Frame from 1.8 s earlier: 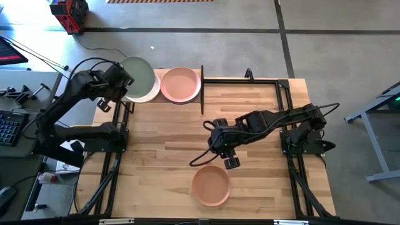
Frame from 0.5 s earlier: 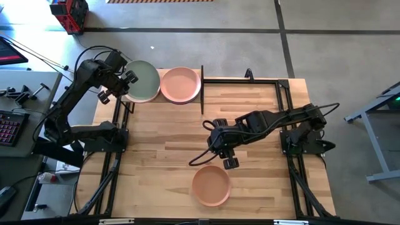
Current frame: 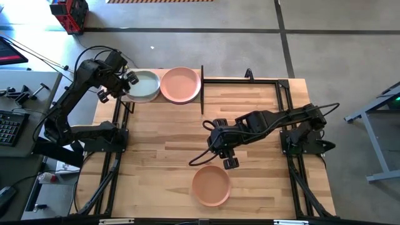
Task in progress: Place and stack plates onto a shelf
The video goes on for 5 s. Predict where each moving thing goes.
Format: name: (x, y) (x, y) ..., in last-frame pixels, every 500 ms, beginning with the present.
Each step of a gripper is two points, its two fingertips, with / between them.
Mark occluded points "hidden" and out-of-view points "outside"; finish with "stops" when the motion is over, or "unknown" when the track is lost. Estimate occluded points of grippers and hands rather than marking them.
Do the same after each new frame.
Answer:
robot's left gripper: (126, 94)/(128, 92) (127, 95)/(131, 94) (123, 97)/(126, 96) (124, 97)/(127, 97) (124, 98)/(128, 97) (130, 89)/(133, 88) (139, 98)/(141, 98) (148, 106)/(150, 108) (149, 112)/(150, 114) (151, 116)/(152, 118) (154, 117)/(155, 119)
robot's right gripper: (214, 153)/(213, 146) (214, 153)/(213, 146) (214, 153)/(213, 146) (214, 153)/(213, 146) (214, 153)/(213, 146) (212, 153)/(212, 146) (208, 149)/(210, 143) (207, 158)/(208, 152) (208, 168)/(207, 162) stops

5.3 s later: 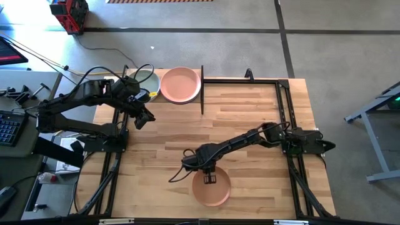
terracotta plate: (211, 186) (212, 182) (206, 165) (195, 136) (192, 126) (191, 124) (191, 124) (189, 124) (179, 121) (165, 106) (149, 85)
robot's left gripper: (154, 117)/(155, 119) (154, 117)/(155, 119) (153, 111)/(155, 113) (157, 109)/(159, 111) (169, 111)/(172, 112) (173, 113)/(176, 114) (176, 113)/(177, 113) (175, 113)/(175, 113) (165, 112)/(165, 112) (149, 101)/(149, 101) (130, 88)/(130, 88)
robot's right gripper: (208, 168)/(208, 166) (212, 163)/(212, 163) (210, 149)/(210, 149) (205, 120)/(205, 120) (205, 112)/(205, 112) (204, 111)/(204, 111) (203, 111)/(203, 111) (202, 111)/(202, 111) (197, 110)/(200, 106) stops

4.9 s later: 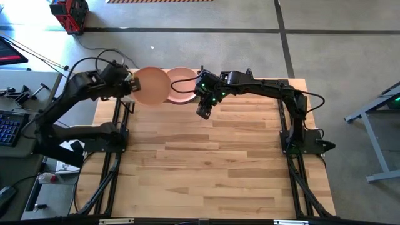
terracotta plate: (151, 86) (141, 82) stops
robot's left gripper: (132, 90)/(132, 90) (121, 89)/(121, 89) (121, 91)/(121, 91) (124, 90)/(124, 90) (124, 92)/(128, 90) (127, 94)/(131, 93) (126, 96)/(130, 96) (128, 97)/(132, 97) (127, 94)/(131, 94) (125, 89)/(128, 90) (132, 99)/(133, 101)
robot's right gripper: (198, 109)/(201, 105) (201, 111)/(203, 106) (200, 117)/(202, 111) (200, 117)/(202, 112) (200, 117)/(202, 112) (200, 117)/(202, 112) (199, 119)/(201, 114) (199, 120)/(201, 114) (199, 120)/(201, 115) (202, 121)/(203, 116) (204, 116)/(206, 110)

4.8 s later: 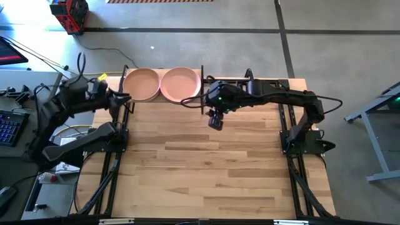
robot's left gripper: (130, 94)/(132, 96) (136, 104)/(137, 106) (145, 103)/(146, 106) (151, 102)/(152, 105) (150, 100)/(151, 103) (151, 101)/(151, 104) (151, 102)/(152, 105) (151, 102)/(152, 104) (153, 108)/(153, 110) (154, 124)/(153, 127) (153, 129)/(152, 133)
robot's right gripper: (206, 115)/(207, 109) (202, 121)/(204, 116) (210, 120)/(212, 114) (217, 124)/(218, 119) (222, 129)/(222, 125) (228, 129)/(229, 125) (232, 131)/(233, 126) (232, 130)/(233, 125) (232, 129)/(233, 125) (236, 123)/(237, 118) (249, 115)/(249, 109)

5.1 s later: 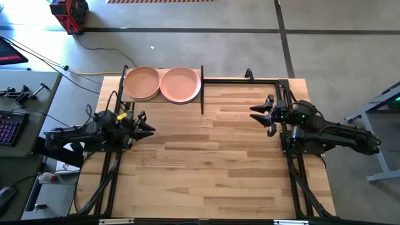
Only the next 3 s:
robot's right gripper: (250, 114)/(250, 109) (251, 114)/(251, 108) (249, 122)/(248, 117) stops

